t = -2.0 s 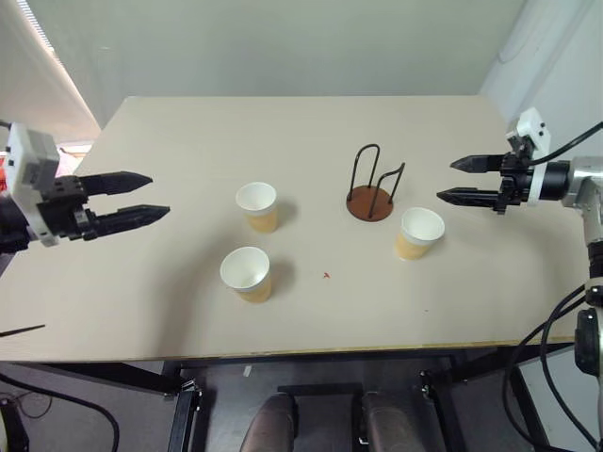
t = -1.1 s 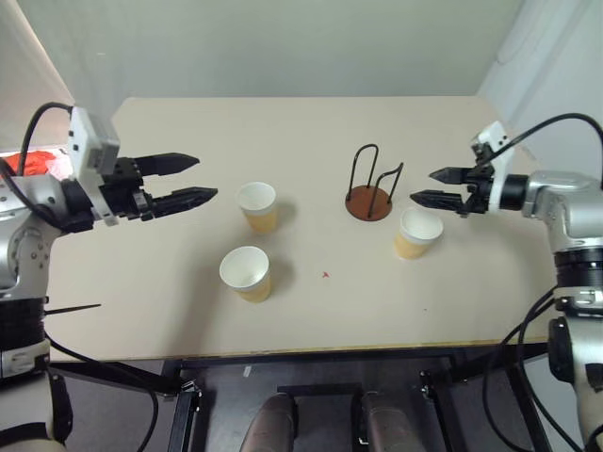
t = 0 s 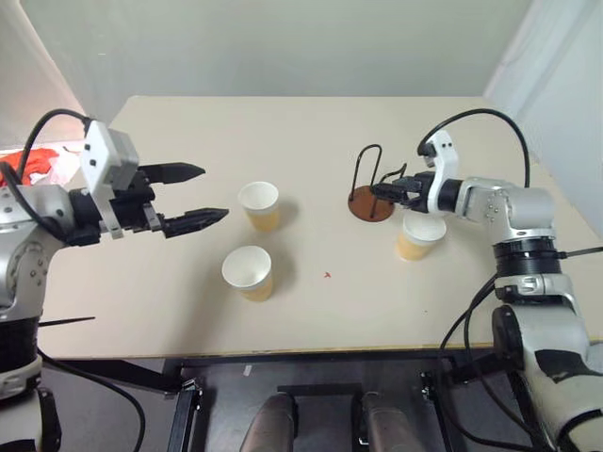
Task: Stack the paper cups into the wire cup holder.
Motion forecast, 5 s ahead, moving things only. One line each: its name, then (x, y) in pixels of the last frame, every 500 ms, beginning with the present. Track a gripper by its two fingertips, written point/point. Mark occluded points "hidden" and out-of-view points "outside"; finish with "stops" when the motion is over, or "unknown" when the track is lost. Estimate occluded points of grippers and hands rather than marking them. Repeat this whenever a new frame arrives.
wire cup holder with wooden base: (373, 187) (373, 187) (358, 189) (339, 222) (327, 251) (331, 266) stops
tan and white paper cup: (419, 233) (419, 233) (419, 233) hidden (419, 233) (419, 233) (419, 233) (419, 233) (399, 212) (357, 179) (344, 223)
left gripper: (205, 171)/(229, 211) (207, 170)/(231, 210) (211, 169)/(235, 209) (236, 199)/(245, 246) (251, 219)/(252, 271) (256, 217)/(258, 269) (270, 197)/(272, 251) (277, 191)/(279, 250) (270, 195)/(274, 256) (247, 198)/(252, 256) (243, 213)/(245, 271)
right gripper: (392, 183)/(369, 189) (374, 173)/(356, 178) (367, 168)/(361, 173) (351, 210)/(346, 216) (342, 243)/(339, 255) (360, 243)/(365, 279) (411, 205)/(418, 253) (416, 227)/(419, 259) (402, 216)/(398, 229) (368, 187)/(362, 202) (354, 218)/(356, 239)

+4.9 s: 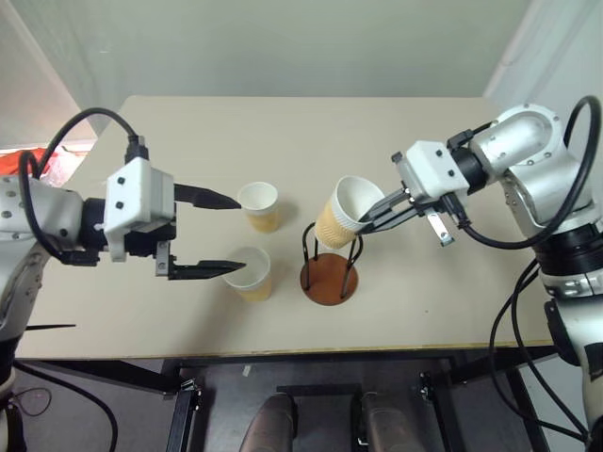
wire cup holder with wooden base: (331, 266) (331, 266) (331, 266) (331, 266) (331, 266) (340, 268) (346, 269) (348, 269) (348, 269) (353, 269) (355, 269)
tan and white paper cup: (348, 212) (332, 268) (332, 268) (332, 268) (332, 268) (341, 269) (348, 270) (350, 270) (350, 270) (355, 272) (357, 272)
tan and white paper cup: (248, 273) (248, 273) (248, 273) (251, 273) (256, 263) (325, 166) (348, 207) (358, 237) (352, 256) (356, 261) (359, 262)
tan and white paper cup: (259, 206) (259, 206) (259, 206) (259, 206) (265, 205) (271, 205) (277, 205) (278, 205) (278, 205) (284, 205) (286, 205)
left gripper: (242, 206)/(247, 265) (246, 241)/(238, 297) (259, 263)/(241, 311) (257, 282)/(253, 298) (255, 274)/(258, 284) (309, 168)/(319, 192) (338, 209)/(341, 226) (356, 231)/(343, 248) (348, 172)/(336, 201) (307, 181)/(299, 209) (293, 202)/(287, 227)
right gripper: (358, 221)/(355, 234) (337, 207)/(361, 260) (341, 189)/(353, 246) (329, 130)/(327, 190) (349, 179)/(357, 238) (411, 203)/(410, 257) (435, 209)/(422, 264) (443, 211)/(426, 266) (435, 209)/(419, 263) (423, 209)/(409, 263) (428, 210)/(414, 265)

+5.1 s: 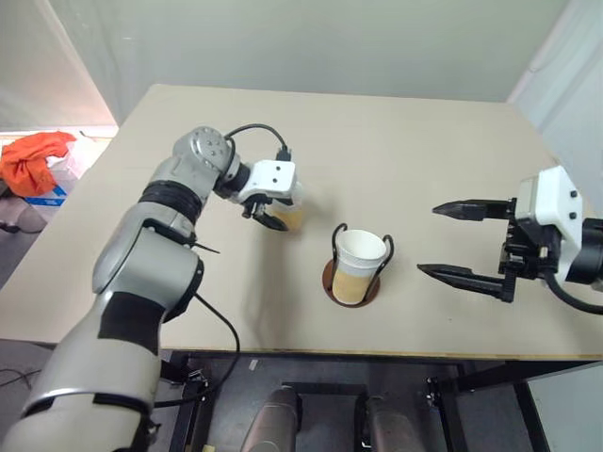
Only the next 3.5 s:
wire cup holder with wooden base: (355, 269) (355, 269) (351, 269) (351, 269) (351, 269) (348, 270) (343, 270) (339, 270)
tan and white paper cup: (357, 272) (357, 272) (351, 272) (351, 272) (351, 272) (348, 273) (343, 273) (339, 274)
tan and white paper cup: (359, 262) (359, 262) (353, 263) (353, 263) (353, 263) (350, 263) (345, 264) (341, 265)
tan and white paper cup: (286, 205) (280, 207) (349, 133) (355, 169) (361, 206) (353, 225) (347, 242) (342, 255)
left gripper: (294, 204)/(288, 230) (282, 207)/(285, 218) (340, 133)/(348, 151) (346, 168)/(352, 186) (351, 203)/(356, 221) (338, 198)/(338, 218) (323, 184)/(319, 208) (275, 175)/(269, 202)
right gripper: (432, 210)/(416, 266) (429, 206)/(413, 262) (451, 198)/(435, 250) (453, 199)/(434, 252) (454, 201)/(433, 253) (450, 196)/(430, 249) (442, 192)/(425, 244) (433, 190)/(422, 240)

